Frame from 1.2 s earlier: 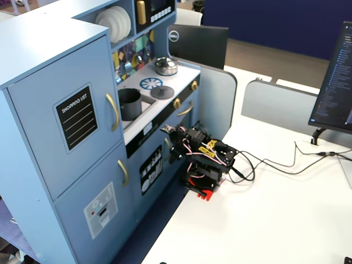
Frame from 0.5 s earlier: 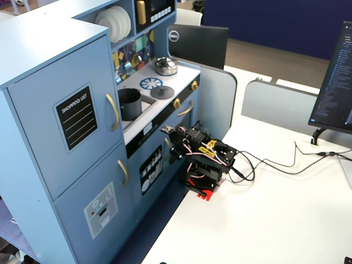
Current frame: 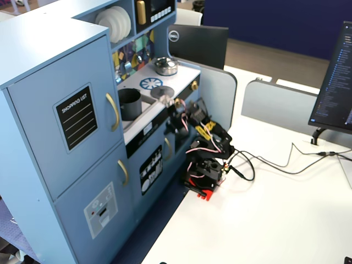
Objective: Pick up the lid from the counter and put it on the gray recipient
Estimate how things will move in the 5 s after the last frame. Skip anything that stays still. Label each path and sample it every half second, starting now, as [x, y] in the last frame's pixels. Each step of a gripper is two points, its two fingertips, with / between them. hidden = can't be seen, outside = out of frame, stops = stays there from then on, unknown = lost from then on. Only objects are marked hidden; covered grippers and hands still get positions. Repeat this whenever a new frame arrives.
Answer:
gray round lid: [162, 92] [162, 92] [162, 92] [162, 92] [162, 92] [162, 92] [161, 91] [152, 76] [135, 82] [128, 90] [129, 94]
black robot gripper: [164, 133]/[166, 135] [167, 101]/[168, 104] [167, 90]/[163, 94] [163, 90]/[155, 93] [160, 87]/[152, 91] [160, 87]/[155, 90] [159, 87]/[156, 89] [150, 72]/[147, 74] [132, 78]/[129, 80] [124, 86]/[122, 88] [124, 90]/[122, 93]

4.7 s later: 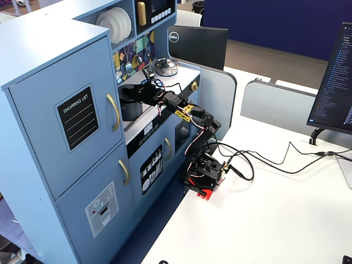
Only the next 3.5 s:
black robot gripper: [124, 88]/[122, 91] [124, 91]/[122, 94] [126, 90]/[121, 96] [130, 98]/[122, 105] [159, 122]/[158, 125] [169, 160]/[171, 162] stops

